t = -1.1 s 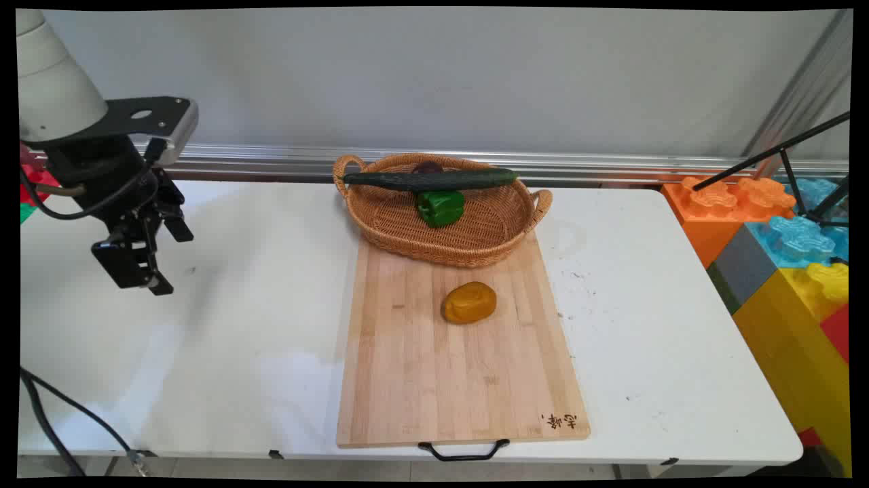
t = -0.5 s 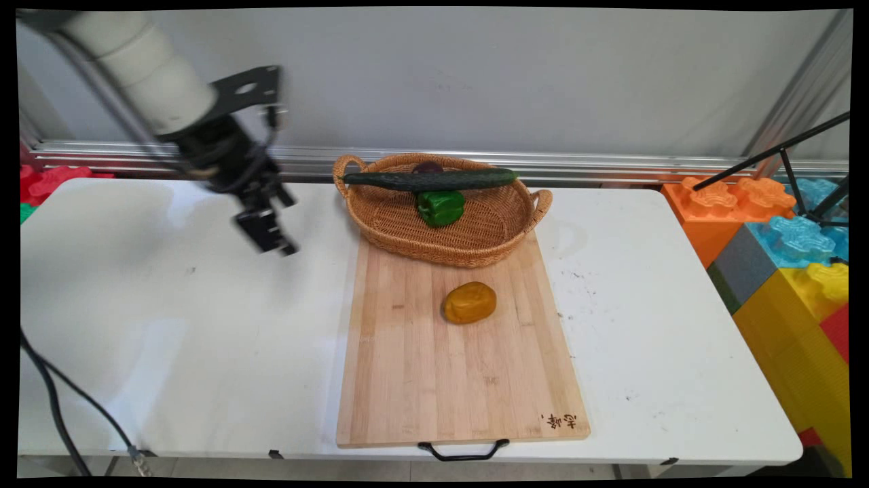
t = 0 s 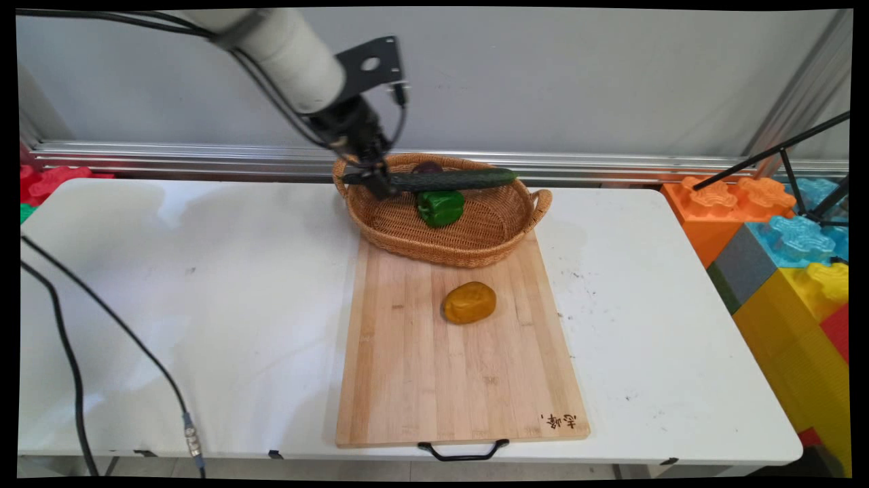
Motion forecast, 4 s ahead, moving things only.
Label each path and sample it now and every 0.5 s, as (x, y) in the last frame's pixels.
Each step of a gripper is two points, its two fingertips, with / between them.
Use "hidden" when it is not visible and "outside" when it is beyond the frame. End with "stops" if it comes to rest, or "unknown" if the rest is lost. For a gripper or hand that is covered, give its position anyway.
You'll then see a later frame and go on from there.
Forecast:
dark green cucumber: (430, 179) (430, 179) (434, 175) (438, 170) (443, 165) (439, 168) (431, 196) (419, 279) (411, 327)
robot gripper: (388, 197)/(377, 165) (437, 193)/(426, 166) (462, 188)/(452, 165) (475, 183)/(467, 163) (487, 178)/(481, 160) (490, 183)/(486, 164) (493, 212)/(488, 191) (491, 298)/(485, 273) (485, 346)/(479, 319)

